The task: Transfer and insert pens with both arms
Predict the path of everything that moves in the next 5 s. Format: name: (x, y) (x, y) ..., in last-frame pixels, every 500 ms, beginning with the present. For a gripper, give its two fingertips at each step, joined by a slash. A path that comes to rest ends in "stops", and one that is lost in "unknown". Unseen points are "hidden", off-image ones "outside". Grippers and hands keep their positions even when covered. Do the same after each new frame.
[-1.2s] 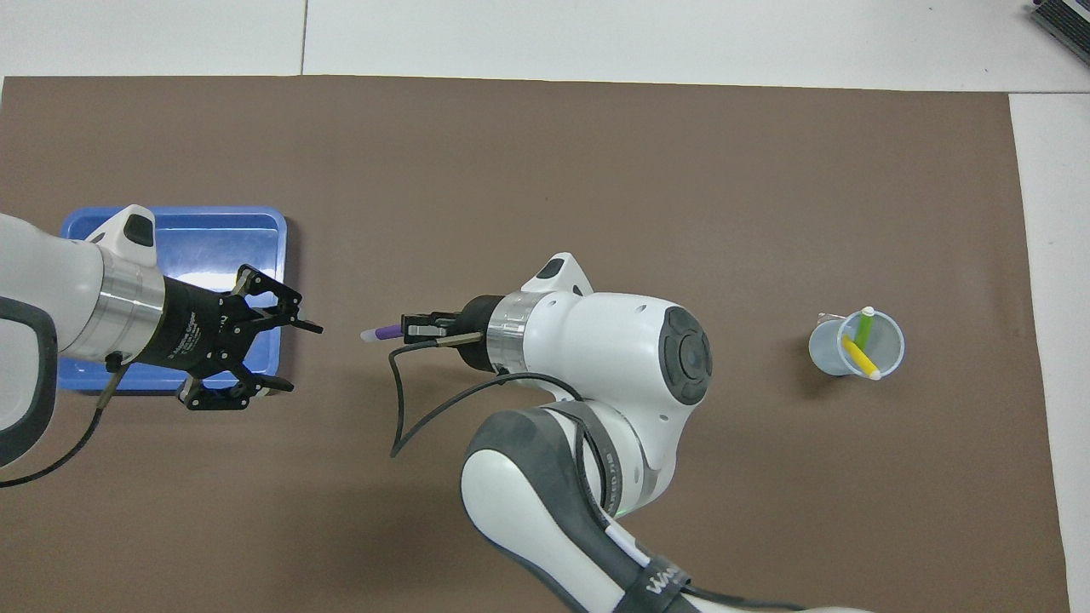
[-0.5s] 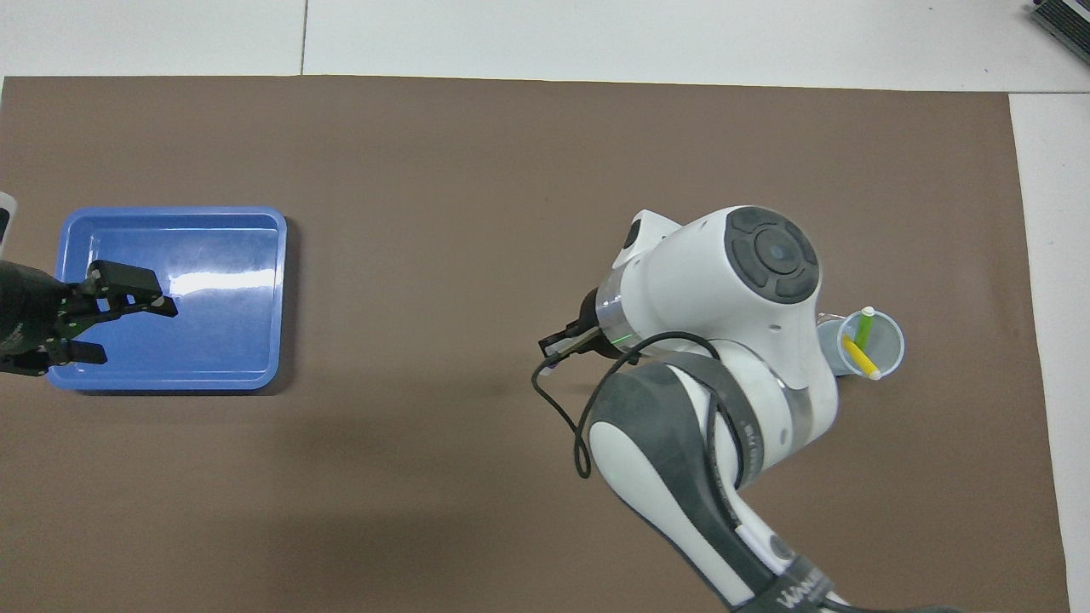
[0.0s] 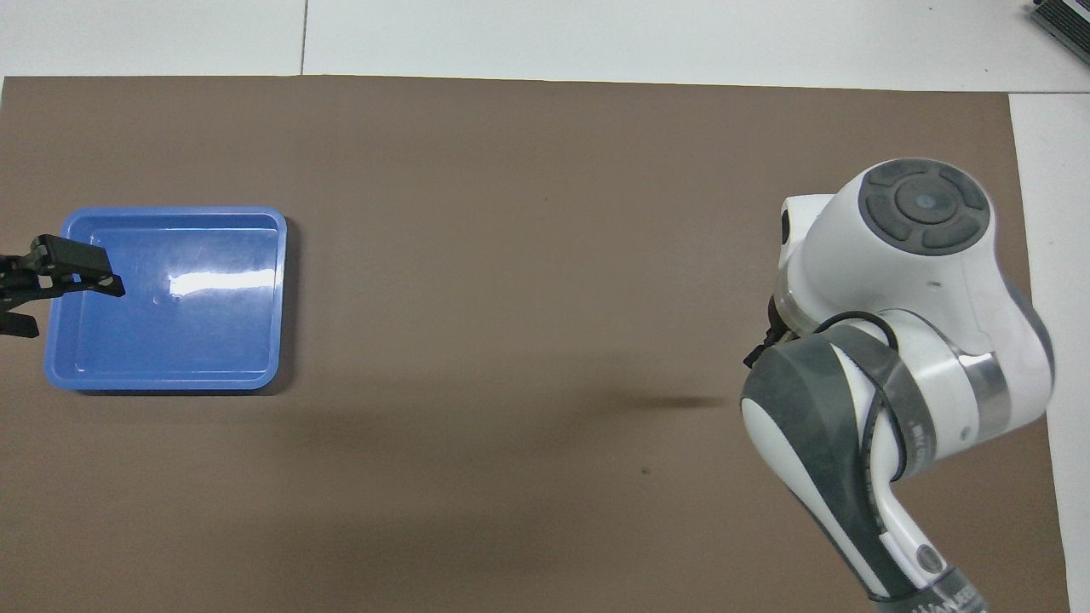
robot's left gripper: (113, 287)/(31, 326) (71, 289)/outside (55, 293)/outside (57, 283)/outside (92, 283)/outside (90, 287)/outside (97, 292)/outside stops
robot's right gripper: (781, 340)/(770, 350) (875, 320)/(868, 333) (868, 318)/(861, 330) (878, 319)/(854, 348) (901, 295)/(848, 342) (904, 275)/(839, 320) (913, 269)/(840, 304) (906, 279)/(834, 312) (908, 291)/(836, 320) (914, 290)/(841, 319) (937, 288)/(863, 313)

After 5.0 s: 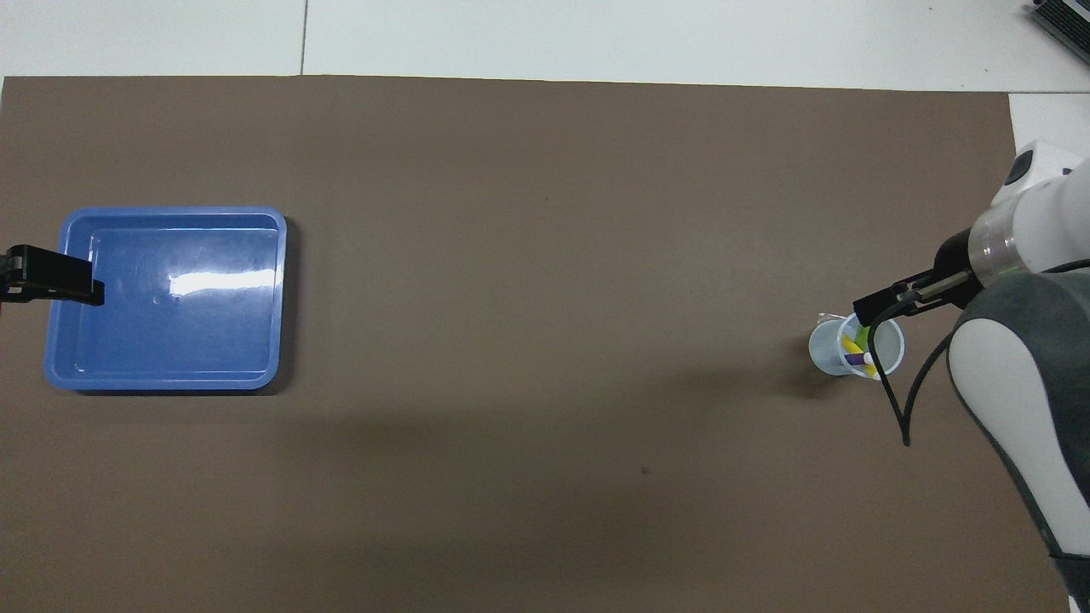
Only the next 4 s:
robot's right gripper: (937, 288)/(863, 313) (931, 288)/(857, 314) (915, 289)/(839, 311) (951, 294)/(870, 314) (954, 294)/(873, 313) (957, 294)/(876, 313) (958, 293)/(877, 312) (976, 293)/(892, 313) (991, 299)/(903, 316)

